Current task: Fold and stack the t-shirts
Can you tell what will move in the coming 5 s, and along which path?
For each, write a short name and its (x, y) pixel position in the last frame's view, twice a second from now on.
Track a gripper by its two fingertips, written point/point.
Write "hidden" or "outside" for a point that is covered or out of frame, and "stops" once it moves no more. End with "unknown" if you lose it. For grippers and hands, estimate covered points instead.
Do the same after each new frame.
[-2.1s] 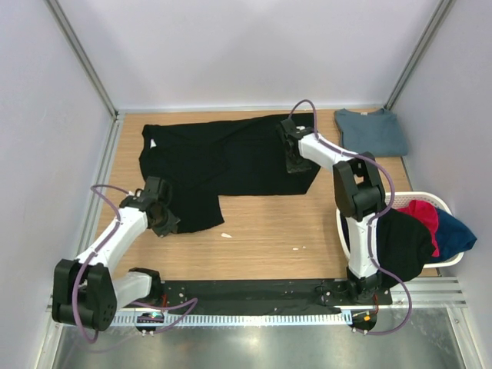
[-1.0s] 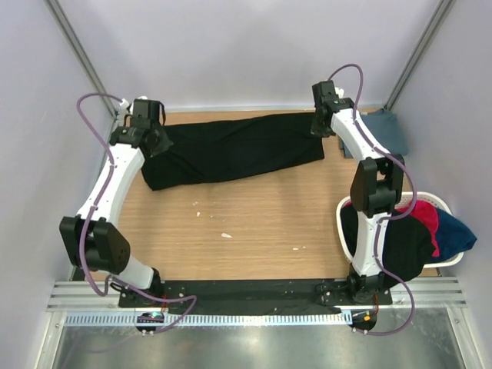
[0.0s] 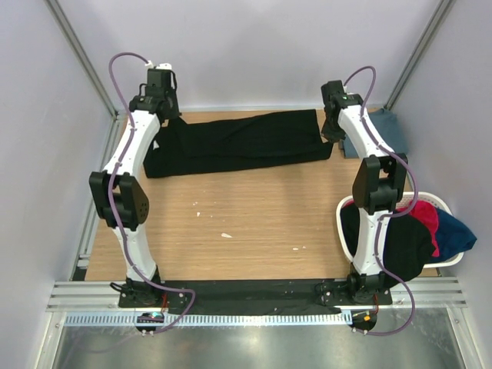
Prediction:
black t-shirt: (234, 145) (235, 144) (236, 143) (236, 143) (236, 143) (236, 143) (236, 143) (238, 150) (249, 170) (269, 194) (277, 203)
robot's left gripper: (171, 113)/(172, 113) (175, 106)/(175, 106) (170, 105)/(170, 105) (164, 106)/(165, 106) (166, 113)/(166, 113) (160, 124)/(182, 112) (177, 155)/(191, 136) (174, 161)/(186, 142) (174, 142)/(191, 130) (214, 137)/(234, 134) (231, 127)/(250, 121)
robot's right gripper: (332, 142)/(332, 142) (329, 142)/(329, 142) (329, 140)/(329, 140) (326, 137)/(326, 137) (322, 133)/(323, 134) (301, 118)/(319, 124) (274, 122)/(294, 122) (277, 145)/(297, 143) (268, 204)/(290, 198) (260, 237)/(281, 228) (243, 184)/(268, 176)

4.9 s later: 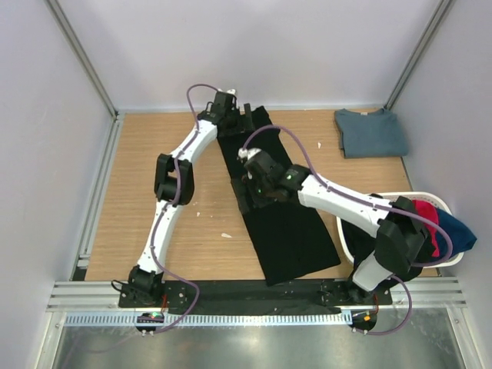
black t-shirt: (277, 203) (277, 203) (278, 202) (281, 199) (277, 199) (267, 200) stops
robot's left gripper: (234, 133)/(254, 129) (198, 127)/(218, 116) (225, 205)/(241, 199) (263, 208)/(279, 205) (257, 215)/(273, 214) (238, 222)/(255, 220) (239, 194)/(254, 190) (213, 199)/(228, 191) (203, 199)/(219, 190) (201, 202)/(217, 192) (202, 203)/(218, 193)
robot's right gripper: (241, 206)/(265, 196) (249, 136)/(272, 131) (242, 152)/(262, 145) (253, 142)/(274, 138) (263, 110)/(287, 107) (275, 153)/(299, 152) (269, 131)/(292, 132) (247, 149)/(264, 147) (251, 140)/(265, 140) (248, 144)/(263, 143) (286, 112)/(299, 115)

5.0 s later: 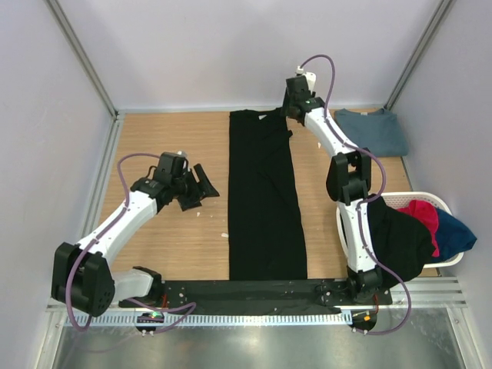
robot's left gripper: (202, 203)/(218, 193) (202, 200)/(218, 190) (201, 203)/(218, 193) (199, 204)/(216, 194) (202, 205)/(219, 195) (202, 201)/(220, 191) (216, 207)/(235, 198) (215, 259)/(231, 249) (218, 268)/(232, 260) (225, 276)/(236, 270) (231, 270)/(232, 269)
robot's right gripper: (286, 112)/(299, 115) (287, 127)/(298, 129) (288, 128)/(295, 129) (291, 131)/(291, 131) (259, 114)/(259, 114) (243, 120)/(263, 119) (270, 150)/(293, 150) (299, 248)/(317, 254) (289, 269)/(305, 274) (298, 272)/(308, 275) (301, 267)/(301, 267)

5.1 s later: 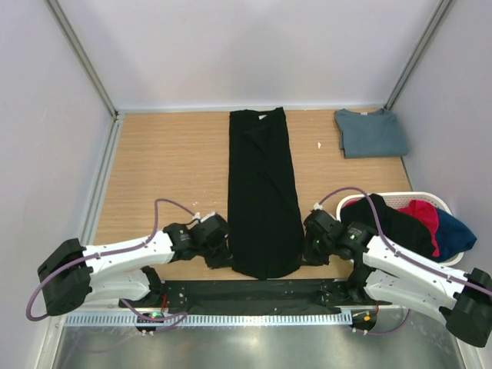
black t-shirt: (264, 197) (262, 178) (261, 167) (261, 164) stops
robot's left gripper: (234, 263)/(234, 263) (227, 206)/(228, 206) (229, 174)/(229, 174) (229, 167)/(230, 167) (230, 162)/(231, 162) (219, 158)/(239, 148) (242, 168)/(245, 166) (237, 192)/(239, 191) (225, 197)/(241, 190) (224, 218)/(236, 211) (227, 211)/(237, 205)
robot's right gripper: (298, 263)/(298, 263) (294, 209)/(294, 209) (294, 175)/(295, 175) (292, 163)/(292, 163) (290, 159)/(290, 159) (282, 150)/(298, 155) (286, 157)/(291, 158) (288, 180)/(294, 182) (292, 188)/(312, 193) (295, 204)/(309, 210) (295, 200)/(304, 204)

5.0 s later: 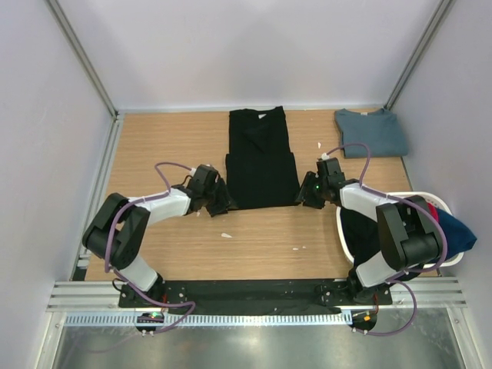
black t-shirt: (261, 161) (261, 161) (260, 181) (256, 196) (253, 188) (252, 183) (251, 179) (254, 167) (258, 159) (258, 156) (257, 155)
robot's left gripper: (227, 211)/(237, 205) (232, 206)/(233, 206) (225, 232)/(225, 232) (212, 239)/(212, 239) (210, 204)/(211, 204) (209, 177)/(210, 177) (213, 162)/(213, 161) (215, 157)/(215, 157) (203, 141)/(223, 130) (226, 128)/(226, 128) (230, 139)/(230, 139)
robot's right gripper: (295, 200)/(304, 204) (298, 201)/(298, 201) (302, 227)/(302, 227) (298, 233)/(298, 233) (301, 199)/(301, 199) (297, 170)/(297, 170) (294, 156)/(294, 156) (286, 149)/(287, 149) (285, 122)/(302, 127) (284, 123)/(285, 123) (280, 137)/(282, 137)

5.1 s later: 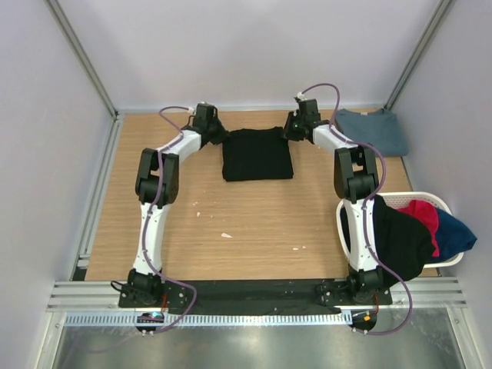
black t-shirt: (257, 155) (257, 155) (257, 155) (257, 155) (257, 155) (258, 154) (270, 150) (310, 136) (342, 126) (353, 120) (358, 114)
robot's left gripper: (229, 136)/(230, 136) (213, 135)/(233, 125) (189, 199)/(210, 187) (181, 206)/(201, 192) (179, 218)/(200, 203) (180, 220)/(200, 205) (180, 216)/(201, 202) (181, 212)/(203, 199) (184, 210)/(206, 197) stops
robot's right gripper: (280, 137)/(282, 137) (280, 125)/(301, 131) (289, 168)/(311, 174) (282, 148)/(303, 154) (277, 142)/(296, 148) (281, 152)/(286, 153) (297, 136)/(297, 136) (334, 116)/(334, 115) (360, 105)/(360, 105) (363, 100)/(364, 100) (367, 90)/(367, 90)

